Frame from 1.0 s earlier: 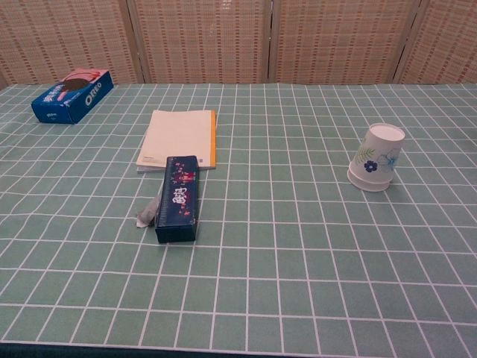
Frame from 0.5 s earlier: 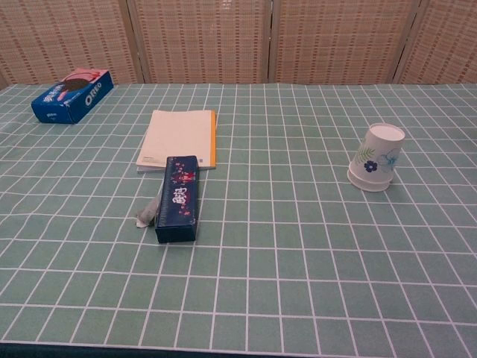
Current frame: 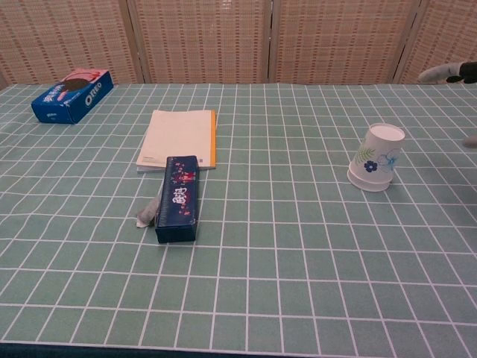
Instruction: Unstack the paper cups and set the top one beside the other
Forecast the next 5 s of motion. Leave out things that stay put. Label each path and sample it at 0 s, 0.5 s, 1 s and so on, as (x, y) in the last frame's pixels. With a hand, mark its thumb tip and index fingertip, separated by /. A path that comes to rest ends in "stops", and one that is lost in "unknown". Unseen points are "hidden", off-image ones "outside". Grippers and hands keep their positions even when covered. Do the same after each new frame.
paper cup with blue flowers: (377, 154) (377, 154) (377, 154) (378, 155) (377, 153) (378, 134) (400, 115) (439, 119) (444, 139) (427, 157) (426, 160)
five-fingered robot hand: (464, 142)/(420, 78) (418, 139)/(377, 84) (413, 150)/(376, 104) (404, 151)/(373, 117) (398, 146)/(374, 126) (400, 127)/(378, 106) (425, 106)/(401, 84) (462, 109)/(441, 88) (466, 130)/(445, 110) (449, 149)/(429, 129) (452, 156)/(420, 122)

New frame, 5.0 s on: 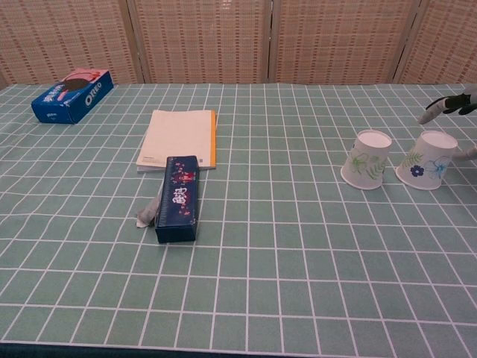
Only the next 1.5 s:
five-fingered robot hand: (452, 156)/(420, 122) (466, 128)/(425, 68) (476, 97)/(467, 34) outside

